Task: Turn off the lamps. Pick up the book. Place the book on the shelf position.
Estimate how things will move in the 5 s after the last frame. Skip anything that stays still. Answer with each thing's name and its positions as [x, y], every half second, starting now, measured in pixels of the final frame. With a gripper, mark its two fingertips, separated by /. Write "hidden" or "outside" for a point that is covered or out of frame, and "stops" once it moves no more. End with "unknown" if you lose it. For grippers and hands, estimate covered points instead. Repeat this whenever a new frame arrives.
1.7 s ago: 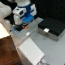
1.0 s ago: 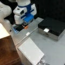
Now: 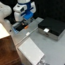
gripper: [24, 24]/[31, 19] [24, 22]/[31, 18] [24, 21]/[30, 17] [24, 21]/[30, 16] [23, 20]/[28, 16] [22, 22]/[28, 18] [22, 22]/[27, 18] [21, 23]/[27, 19] [21, 25]/[27, 21] [21, 26]/[27, 22] [21, 26]/[26, 22]

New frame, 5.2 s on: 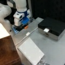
gripper: [21, 27]/[26, 22] [22, 26]/[26, 23] [24, 25]/[25, 24] [25, 25]/[25, 25] [25, 26]/[25, 26] [26, 27]/[26, 27] [27, 28]/[27, 28] [27, 29]/[27, 29] [28, 30]/[28, 30] [28, 32]/[28, 32] [28, 33]/[28, 33]

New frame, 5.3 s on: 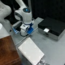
gripper: [29, 33]/[29, 33] [29, 33]/[29, 33] [29, 33]/[29, 33] [29, 33]/[29, 33] [27, 30]/[27, 30] [27, 27]/[27, 27] [26, 25]/[26, 25] [26, 25]/[27, 25] [25, 25]/[29, 22] [24, 23]/[30, 19] [25, 21]/[30, 17]

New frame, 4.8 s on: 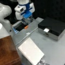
gripper: [24, 22]/[30, 18] [25, 20]/[30, 16] [26, 21]/[32, 17] [28, 23]/[34, 18] [29, 28]/[35, 24] [30, 31]/[35, 28] [30, 35]/[35, 33] [32, 37]/[36, 36] [31, 39]/[35, 39] [30, 40]/[32, 40] [30, 39]/[31, 40]

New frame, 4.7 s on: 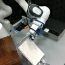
white spiral notebook: [31, 51] [31, 51] [31, 51] [31, 51] [31, 51] [32, 52] [32, 52] [31, 48] [30, 44] [27, 37] [25, 29]
gripper: [30, 40]/[32, 40] [30, 39]/[31, 41] [31, 40]/[31, 41] [31, 41]/[31, 42] [31, 41]/[31, 42] [30, 42]/[30, 43] [30, 43]/[30, 43] [30, 42]/[30, 42] [28, 35]/[28, 35] [29, 30]/[28, 30] [28, 19]/[28, 20]

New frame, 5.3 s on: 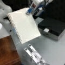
white spiral notebook: [24, 25] [22, 22] [15, 23] [9, 25] [5, 30] [4, 34] [3, 35] [3, 37] [3, 38] [4, 40] [4, 42]
gripper: [26, 14]/[26, 15] [24, 10]/[24, 10] [19, 11]/[19, 11] [12, 12]/[12, 12] [6, 17]/[6, 17] [1, 20]/[1, 20] [0, 23]/[0, 23] outside [0, 27]/[0, 27] [2, 29]/[2, 29] [2, 29]/[3, 30]

